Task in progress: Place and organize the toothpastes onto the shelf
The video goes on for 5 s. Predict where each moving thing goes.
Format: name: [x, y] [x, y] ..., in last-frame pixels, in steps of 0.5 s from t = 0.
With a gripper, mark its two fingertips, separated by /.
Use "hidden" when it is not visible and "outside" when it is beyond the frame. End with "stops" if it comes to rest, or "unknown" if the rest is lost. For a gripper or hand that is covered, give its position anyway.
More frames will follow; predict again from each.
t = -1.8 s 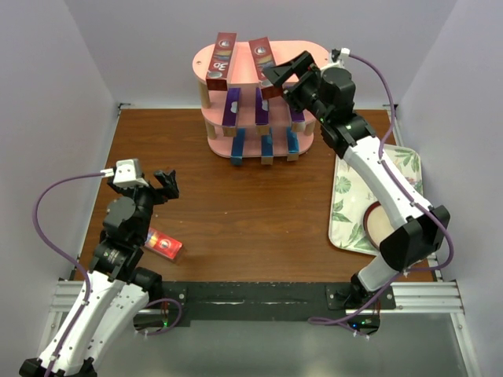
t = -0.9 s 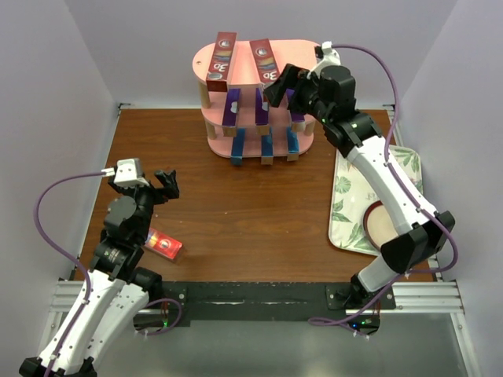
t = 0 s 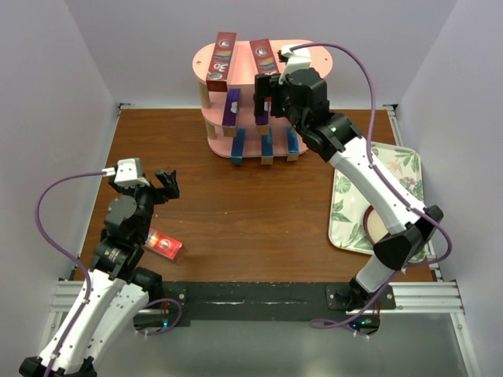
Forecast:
red toothpaste box: [154, 240] [154, 240] [154, 240] [154, 240] [154, 240] [154, 240] [154, 240] [154, 240] [159, 233] [164, 231] [164, 232]
robot's left gripper: [144, 173]/[173, 170] [144, 174]/[173, 170] [144, 173]/[173, 170] [144, 173]/[173, 170] [143, 177]/[172, 171] [139, 208]/[165, 195] [136, 228]/[158, 209] [142, 238]/[160, 217] [145, 229]/[166, 212] [151, 222]/[172, 205] [154, 243]/[173, 229]
robot's right gripper: [256, 95]/[288, 90] [258, 92]/[279, 88] [255, 85]/[275, 84] [252, 83]/[280, 82] [258, 97]/[291, 94] [286, 158]/[317, 152] [296, 177]/[326, 171] [303, 177]/[332, 173] stops

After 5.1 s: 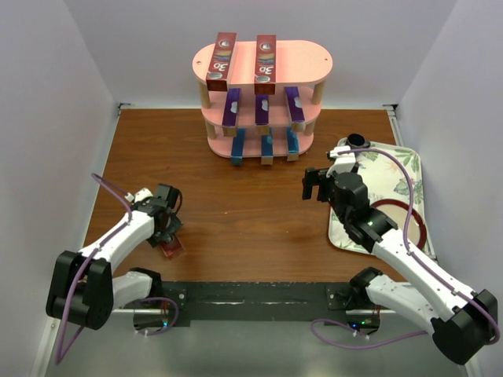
red toothpaste box: [163, 232] [188, 214] [219, 205] [238, 209] [242, 218] [241, 222] [239, 222] [239, 221] [246, 217] [278, 195] [328, 141]
robot's left gripper: [157, 241]/[172, 230] [170, 228]/[187, 222] [215, 198]/[229, 207] [231, 211]/[235, 229] [233, 215]/[234, 234] [233, 217]/[234, 236] [235, 217]/[235, 236] [234, 216]/[235, 236] [228, 196]/[234, 225] [169, 167]/[200, 182] [140, 181]/[174, 182]
robot's right gripper: [304, 179]/[332, 175] [300, 181]/[328, 176] [286, 198]/[309, 186] [282, 219]/[296, 195] [270, 229]/[274, 198] [263, 240]/[262, 210] [258, 241]/[258, 215] [258, 237]/[258, 217] [263, 230]/[267, 211] [287, 212]/[299, 197] [326, 161]/[349, 154]

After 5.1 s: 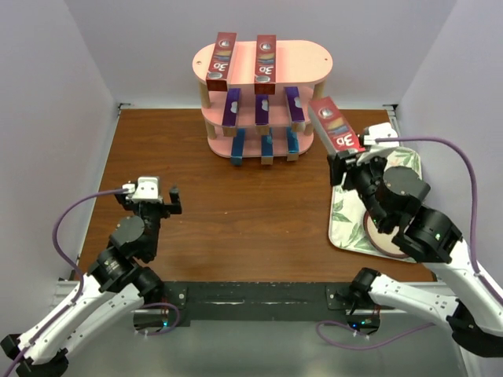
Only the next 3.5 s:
red toothpaste box: [336, 131] [308, 69] [297, 58] [303, 64] stops
robot's right gripper: [328, 154]/[351, 148] [301, 91]/[325, 87] [290, 71]/[311, 69] [295, 73]/[316, 72] [294, 73]/[318, 73] [291, 73]/[324, 73] [334, 100]/[372, 102] [373, 168]/[409, 173]

